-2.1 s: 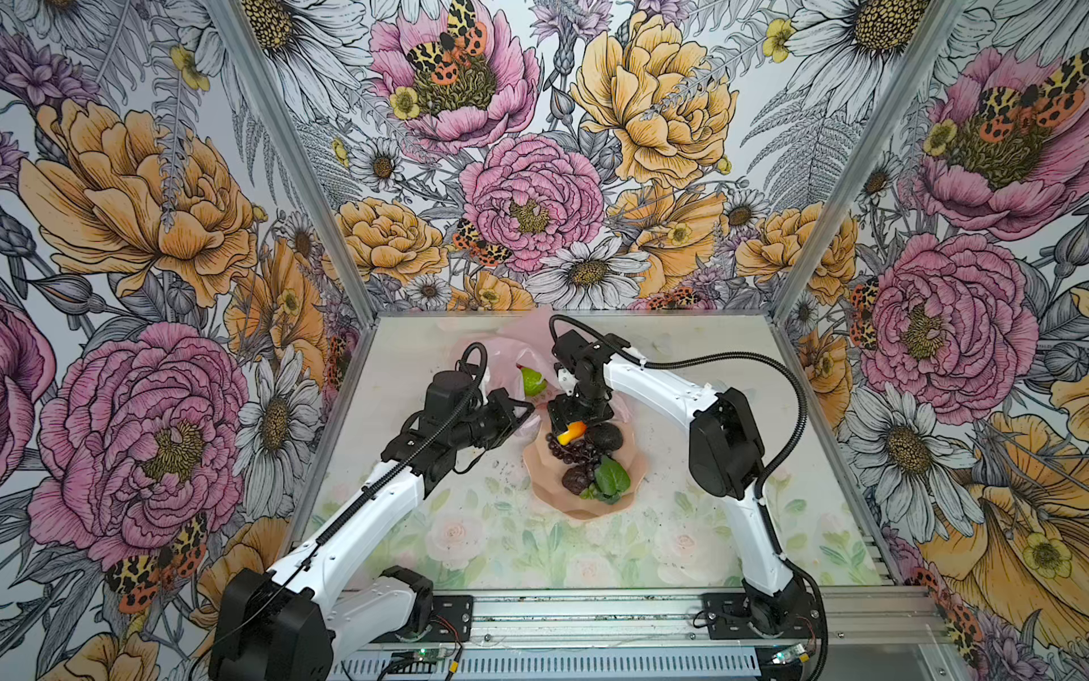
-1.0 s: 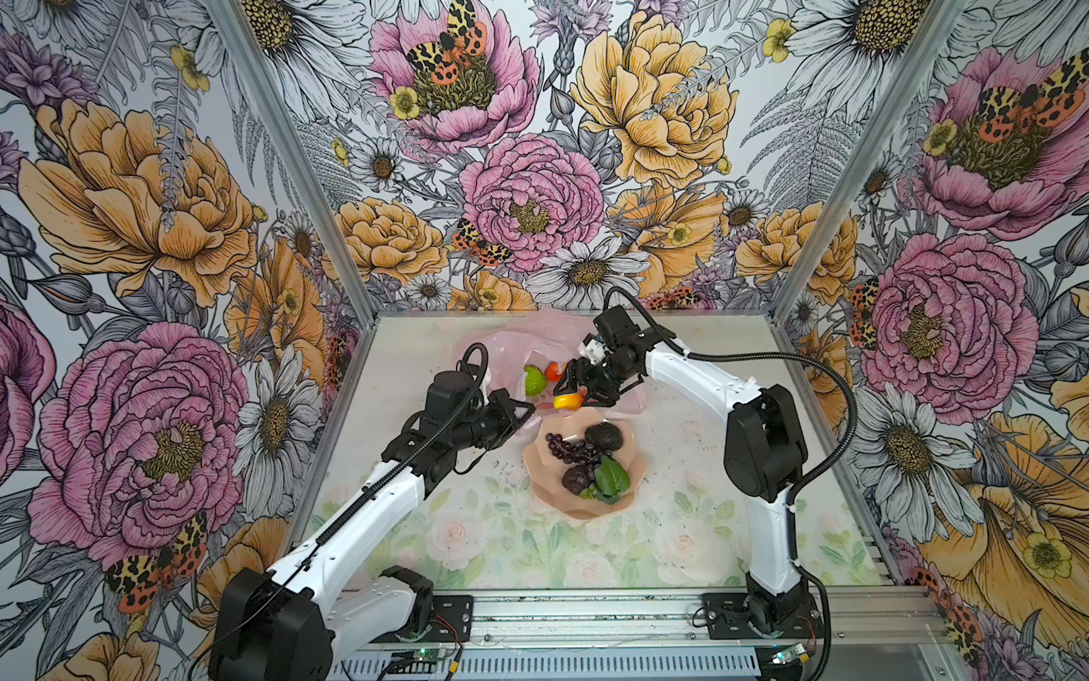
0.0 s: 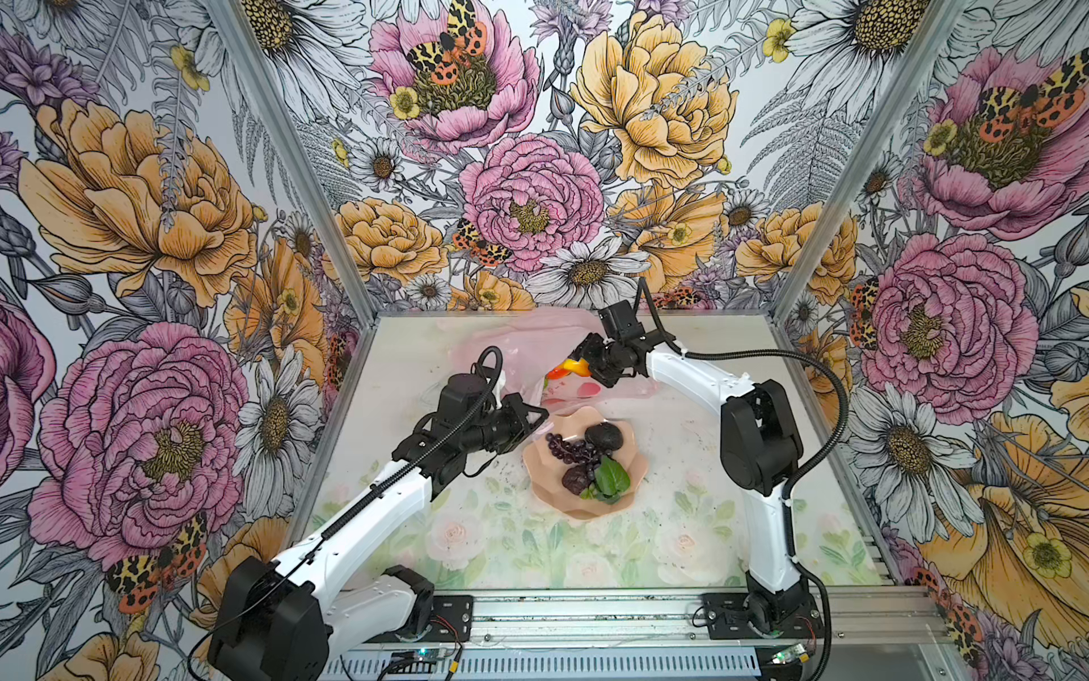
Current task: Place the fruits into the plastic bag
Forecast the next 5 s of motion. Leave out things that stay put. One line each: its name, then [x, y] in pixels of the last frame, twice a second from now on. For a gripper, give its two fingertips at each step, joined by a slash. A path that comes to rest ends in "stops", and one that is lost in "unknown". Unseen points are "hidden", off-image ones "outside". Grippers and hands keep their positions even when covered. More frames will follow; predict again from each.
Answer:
robot's right gripper: [571, 355]/[591, 374] [575, 357]/[592, 378] [574, 349]/[589, 376] [566, 342]/[581, 372] [554, 361]/[573, 392] [580, 403]/[610, 426] [603, 406]/[644, 410] [582, 449]/[623, 436] [560, 482]/[596, 464] [556, 493]/[587, 477] [558, 496]/[589, 480]

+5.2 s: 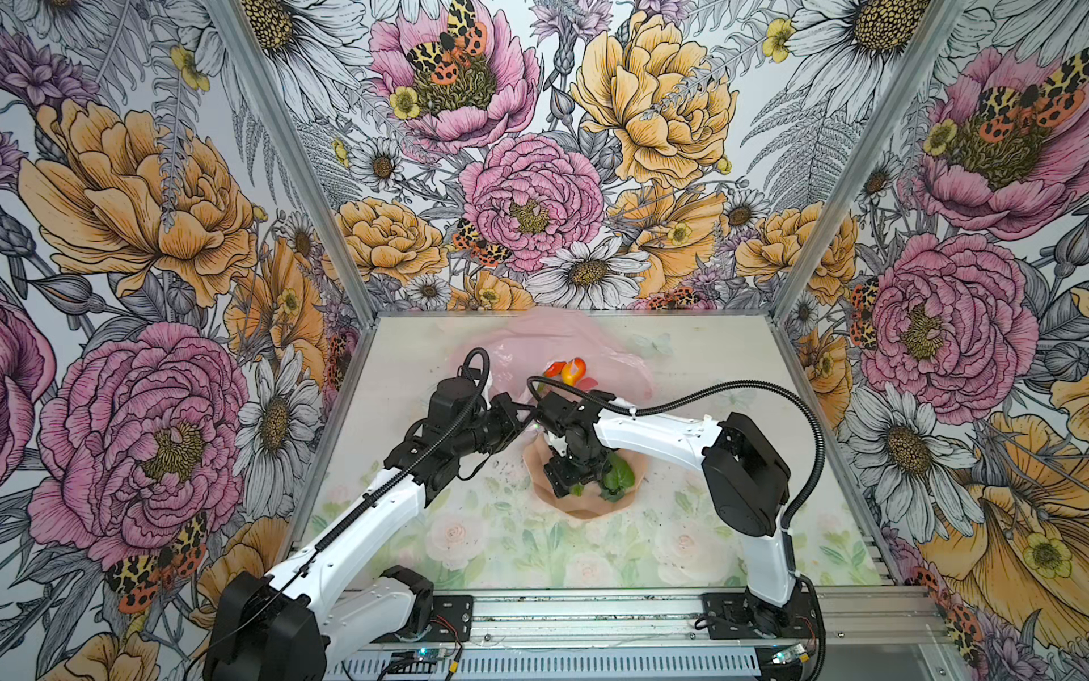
dark purple mangosteen: [573, 478] [571, 474] [567, 463] [563, 448] [566, 427] [570, 408] [568, 391] [563, 384] stops
robot's right gripper: [559, 493]/[588, 478] [562, 480]/[581, 472] [560, 470]/[578, 464] [560, 451]/[577, 450] [564, 424]/[579, 429] [571, 397]/[582, 408] [560, 387]/[570, 400] [552, 379]/[561, 392] [547, 369]/[562, 390] [546, 367]/[561, 389] [552, 381]/[569, 402]

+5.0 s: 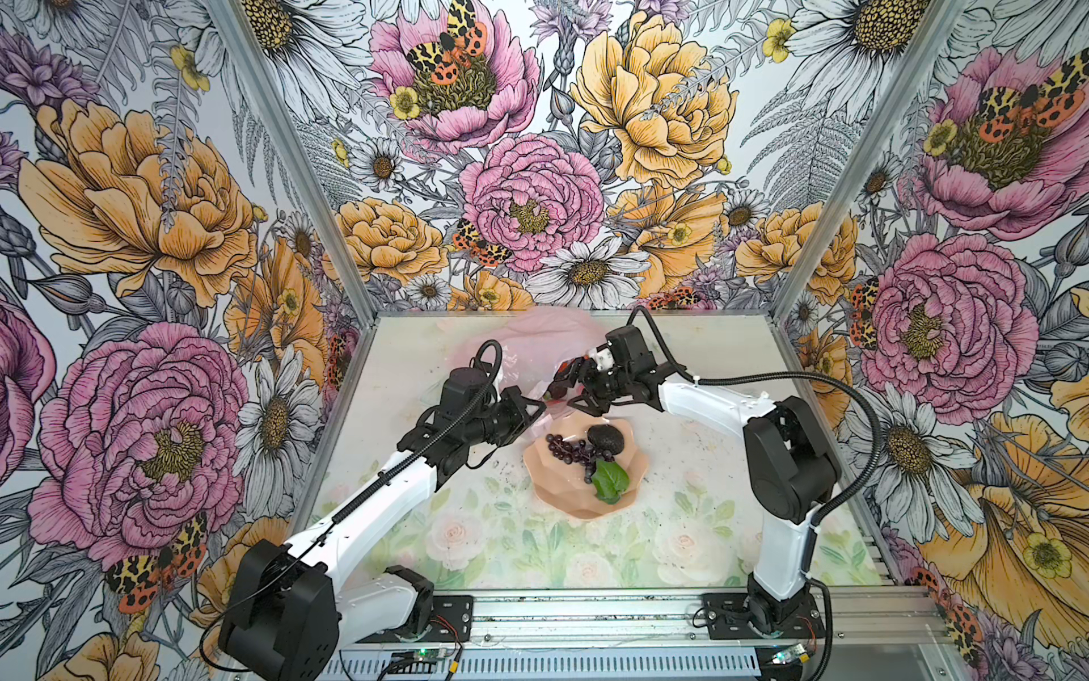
dark avocado: [606, 439] [606, 439] [606, 439] [606, 439] [604, 439] [600, 435] [597, 433] [597, 429] [599, 422] [585, 414] [568, 395]
robot's right gripper: [552, 381]/[569, 402] [584, 412]/[607, 426] [601, 430]/[631, 437] [594, 429]/[627, 434] [586, 434]/[622, 436] [581, 441]/[622, 439] [583, 442]/[617, 439] [584, 436]/[617, 432] [584, 427]/[616, 431] [582, 410]/[596, 440] [572, 376]/[573, 411]

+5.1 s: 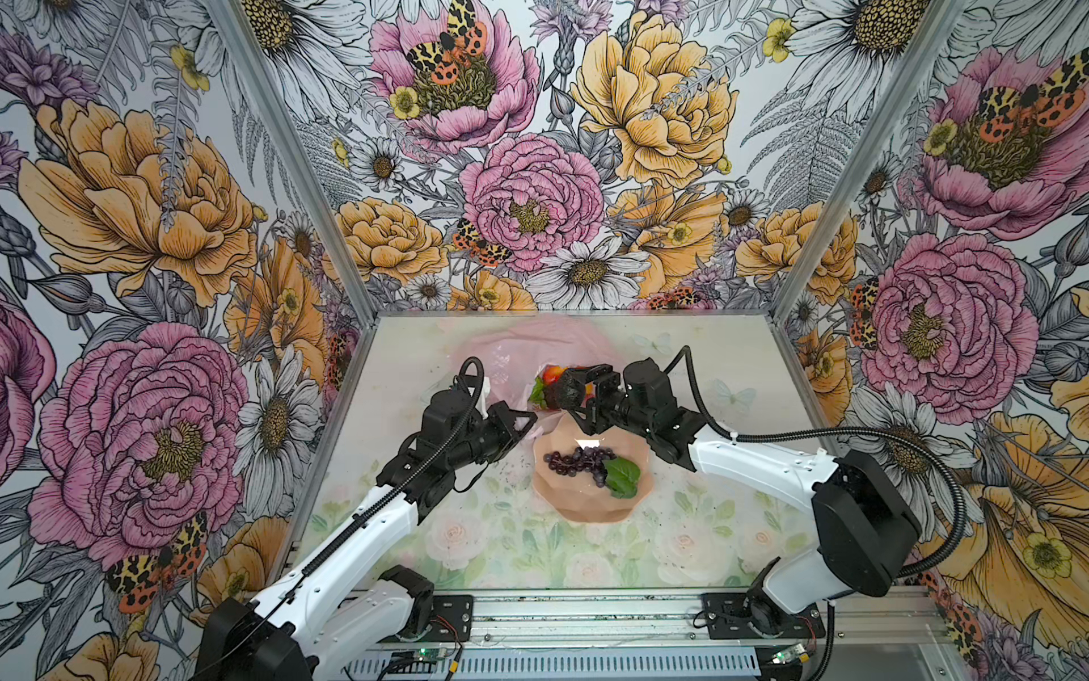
robot's right gripper: [567, 372]/[567, 407] [542, 360]/[541, 393] [534, 348]/[533, 379] [548, 336]/[546, 367] [553, 339]/[551, 371] [553, 334]/[550, 369] [551, 334]/[548, 369] [541, 345]/[542, 382] [538, 360]/[545, 398] [546, 385]/[564, 418] [553, 392]/[578, 419]

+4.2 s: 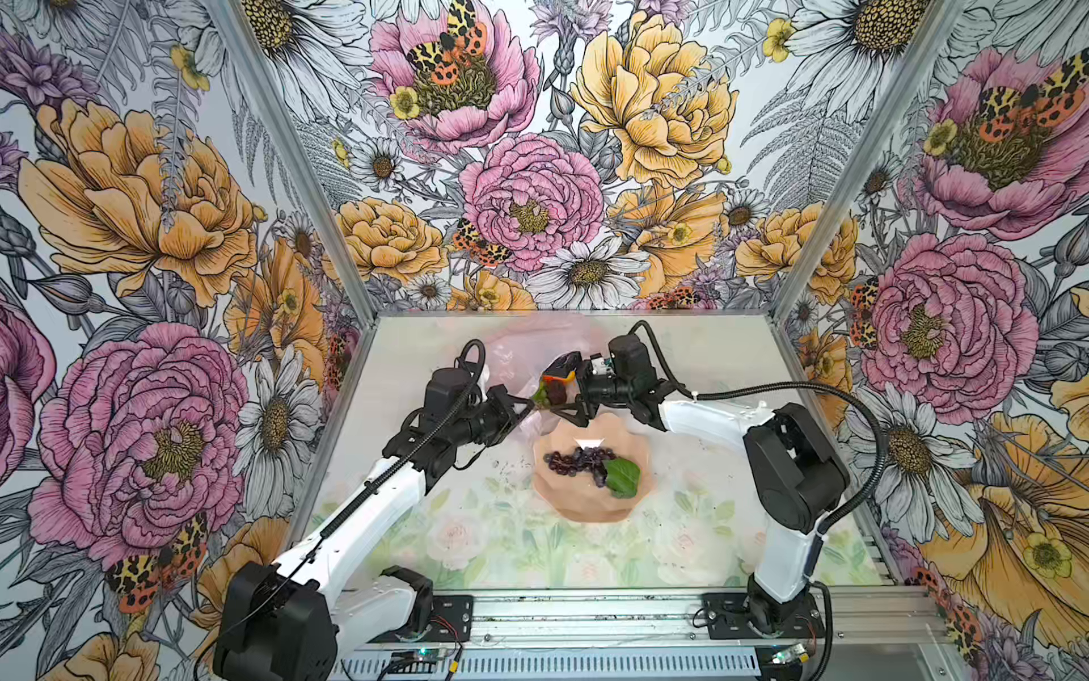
robot's right gripper: [540, 371]/[551, 408] [551, 392]/[572, 423] [555, 389]/[582, 413] [563, 389]/[593, 407] [572, 392]/[605, 402] [576, 399]/[610, 398] [575, 418]/[610, 397] [585, 450]/[615, 415] [585, 460]/[613, 424] [586, 469]/[612, 434] [601, 474]/[629, 442]

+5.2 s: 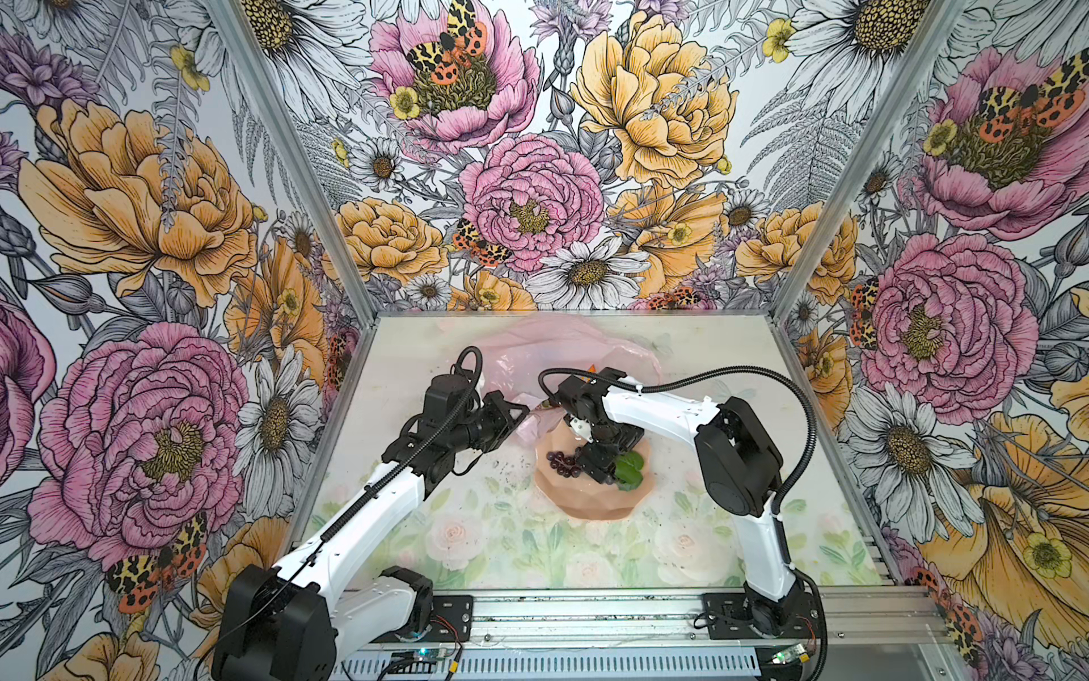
yellow-orange mango: [590, 375] [589, 373] [587, 373] [585, 376] [582, 379] [579, 381] [574, 381] [568, 381] [567, 381] hidden hidden
purple grapes with green leaf: [597, 466] [597, 471] [597, 476] [592, 476] [592, 465] [596, 449] [594, 428] [590, 406] [582, 400] [573, 399] [566, 401]
pink plastic bag: [556, 368] [556, 368] [555, 369] [550, 371] [545, 372] [540, 373] [537, 373] stops
robot's left gripper: [528, 410]/[528, 409] [526, 412]/[527, 411] [524, 415]/[525, 414] [519, 420]/[519, 420] [516, 424]/[516, 424] [514, 424]/[515, 423] [513, 423]/[514, 422] [513, 422]/[513, 421] [519, 425]/[519, 425] [530, 433]/[530, 432] [541, 429]/[542, 428]
robot's right gripper: [602, 479]/[630, 447] [600, 482]/[624, 457] [602, 486]/[615, 476] [592, 488]/[599, 483] [598, 456]/[607, 451] [593, 447]/[603, 443] [593, 416]/[602, 417] [586, 402]/[595, 405] [577, 402]/[584, 408] [571, 395]/[577, 402] [564, 400]/[569, 407]

